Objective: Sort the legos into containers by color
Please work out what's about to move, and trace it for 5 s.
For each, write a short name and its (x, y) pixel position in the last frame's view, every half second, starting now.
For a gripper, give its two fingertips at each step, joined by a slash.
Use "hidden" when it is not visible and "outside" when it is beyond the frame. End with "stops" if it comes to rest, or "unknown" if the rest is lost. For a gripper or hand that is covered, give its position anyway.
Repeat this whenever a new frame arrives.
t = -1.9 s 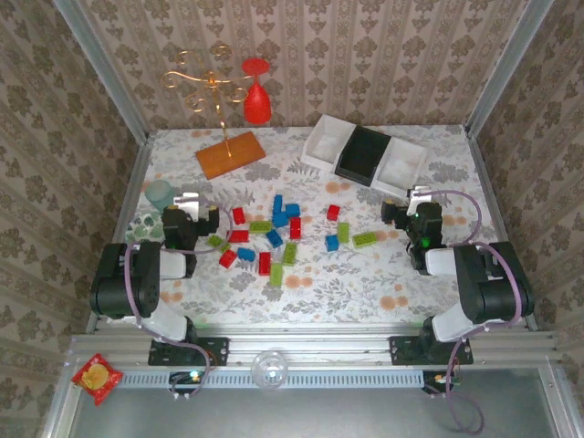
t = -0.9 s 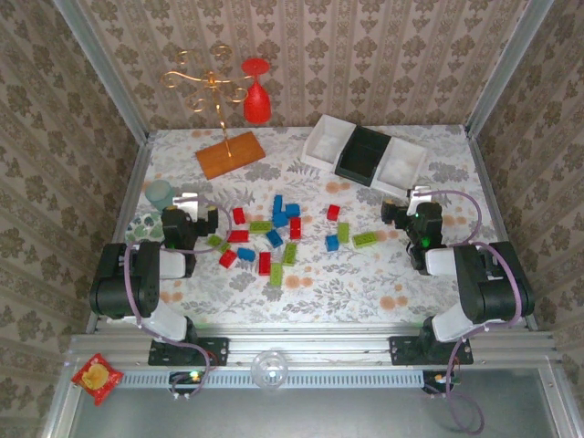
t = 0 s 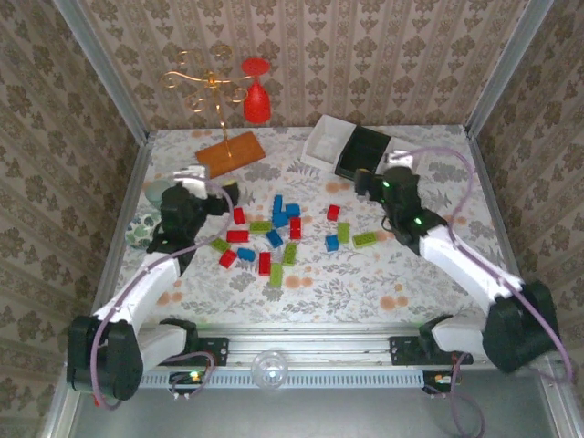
white and black three-bin tray: (363, 156) (363, 156) (363, 156) (349, 163) (337, 165) (330, 166) stops
small red lego brick: (333, 213) (333, 213) (333, 213) (333, 213) (333, 213) hidden hidden hidden hidden hidden (297, 164)
robot's left gripper: (198, 180)/(231, 182) (239, 182)/(270, 191) (236, 182)/(268, 192) (233, 184)/(265, 194) (236, 194)/(267, 203) (241, 208)/(271, 215) (242, 208)/(272, 215) (229, 208)/(260, 213) (216, 221)/(247, 221) (220, 219)/(248, 217) (232, 215)/(246, 214)
robot's right gripper: (367, 172)/(401, 175) (372, 163)/(398, 166) (373, 161)/(387, 163) (365, 168)/(374, 168) (350, 181)/(377, 179) (325, 213)/(350, 212) (329, 212)/(339, 212) (301, 178)/(310, 178) (284, 159)/(298, 159) (291, 168)/(311, 166) (305, 188)/(326, 185)

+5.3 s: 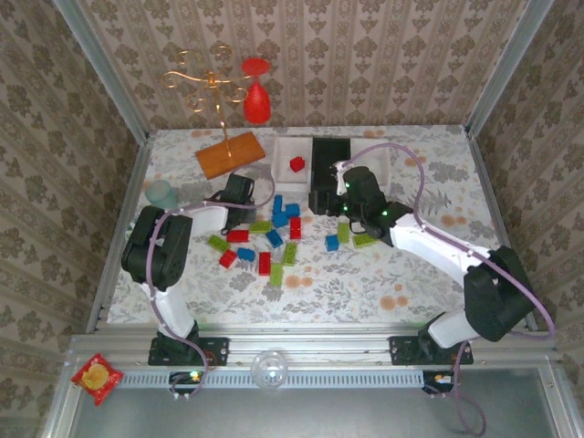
small blue lego brick: (332, 243) (332, 243) hidden hidden hidden hidden hidden hidden hidden (339, 153) (339, 153)
robot's left gripper: (239, 211)/(248, 211) (276, 162)/(286, 164) (280, 155)/(295, 159) (263, 168)/(285, 172) (251, 188)/(273, 191) (244, 195)/(267, 197) (236, 200)/(262, 202) (213, 237)/(239, 233) (213, 251)/(234, 246) (212, 243)/(231, 239) (212, 233)/(222, 231)
robot's right gripper: (312, 197)/(333, 194) (334, 194)/(356, 193) (344, 213)/(368, 214) (318, 243)/(338, 238) (323, 244)/(334, 240) (331, 193)/(341, 192) (329, 155)/(341, 156) (320, 157)/(339, 157) (315, 173)/(335, 172) (318, 177)/(339, 176) (329, 182)/(350, 181)

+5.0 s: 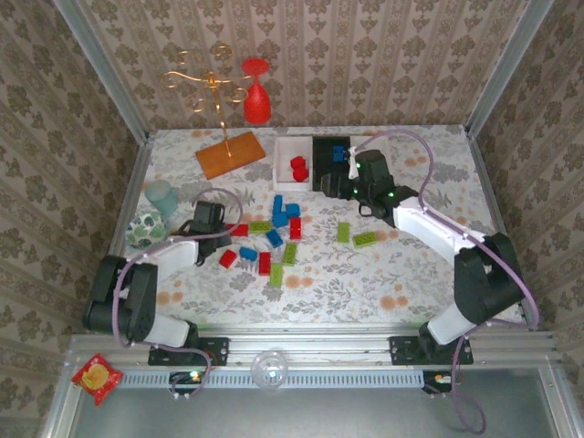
green lego brick: hidden (312, 164) (365, 160) (378, 171) (378, 171) (378, 171) (378, 171) (378, 171) (378, 171) hidden hidden
robot's left gripper: (212, 235)/(221, 233) (307, 160)/(316, 162) (360, 156)/(368, 160) (356, 150)/(376, 160) (305, 147)/(329, 156) (281, 179)/(305, 186) (276, 184)/(301, 191) (274, 185)/(299, 192) (273, 185)/(298, 192) (260, 194)/(285, 198) (247, 201)/(274, 205)
robot's right gripper: (327, 181)/(348, 180) (379, 190)/(401, 197) (396, 193)/(418, 202) (393, 206)/(415, 215) (361, 234)/(382, 239) (357, 243)/(378, 249) (353, 230)/(370, 235) (358, 235)/(370, 237) (368, 218)/(378, 221) (372, 153)/(381, 156) (364, 153)/(380, 158)

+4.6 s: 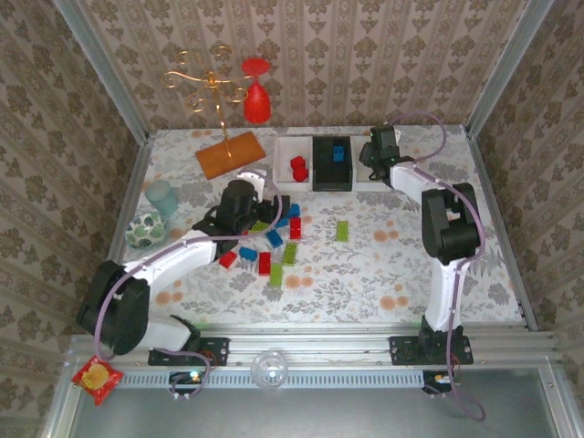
green lego brick: (342, 231) (342, 231) hidden hidden hidden (367, 170) stops
robot's left gripper: (259, 192)/(285, 197) (243, 209)/(269, 211) (242, 214)/(267, 216) (247, 215)/(271, 218) (249, 216)/(274, 220) (254, 218)/(279, 223) (241, 216)/(266, 218) (231, 218)/(256, 218) (230, 215)/(255, 216) (230, 216)/(255, 216) (237, 216)/(262, 218)
robot's right gripper: (369, 152)/(379, 156) (349, 168)/(367, 171) (334, 225)/(356, 222) (338, 231)/(349, 230) (368, 183)/(377, 185) (367, 158)/(381, 163) (322, 212)/(340, 211) (286, 256)/(307, 251) (283, 254)/(304, 250) (295, 254)/(307, 251) (333, 220)/(343, 220)

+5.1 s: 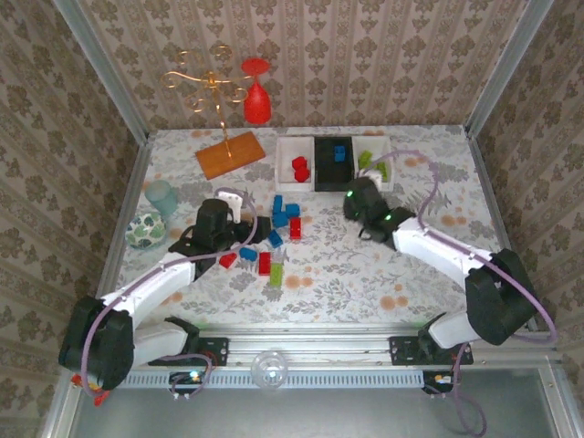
blue lego brick: (274, 238) (274, 238) hidden hidden hidden hidden hidden (318, 163) (331, 168) (340, 171) (340, 171)
robot's left gripper: (243, 217)/(267, 220) (254, 217)/(279, 222) (250, 232)/(273, 237) (266, 233)/(285, 236) (266, 236)/(286, 239) (269, 240)/(285, 242) (274, 238)/(283, 240) (303, 173)/(312, 175) (328, 157)/(338, 161) (317, 162)/(334, 168) (264, 199)/(283, 203)
robot's right gripper: (350, 202)/(360, 203) (372, 158)/(383, 161) (358, 158)/(379, 161) (357, 185)/(378, 187) (358, 184)/(379, 186) (358, 187)/(379, 189) (359, 187)/(381, 190) (341, 211)/(368, 214) (349, 209)/(378, 214) (356, 217)/(385, 220) (349, 226)/(379, 227)

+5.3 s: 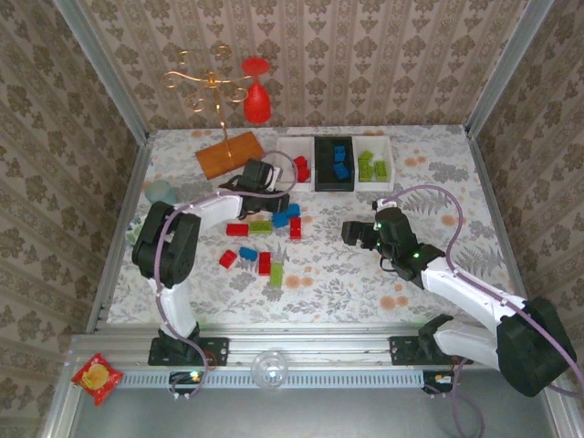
long red lego brick: (295, 228) (295, 228) (295, 228) (295, 228) (295, 228) (295, 228) hidden hidden hidden hidden (297, 177)
robot's left gripper: (270, 198)/(284, 201) (272, 203)/(283, 205) (269, 205)/(276, 206) (313, 160)/(320, 163) (325, 153)/(337, 157) (287, 168)/(305, 174) (234, 210)/(254, 210) (231, 211)/(250, 211) (232, 210)/(252, 210) (231, 212)/(250, 213) (228, 220)/(248, 221)
robot's right gripper: (348, 226)/(378, 227) (351, 225)/(381, 226) (351, 224)/(382, 226) (351, 224)/(382, 225) (353, 221)/(384, 223) (327, 233)/(356, 231) (285, 235)/(308, 230) (295, 233)/(306, 230) (302, 200)/(312, 199) (294, 165)/(304, 163) (288, 162)/(303, 160)

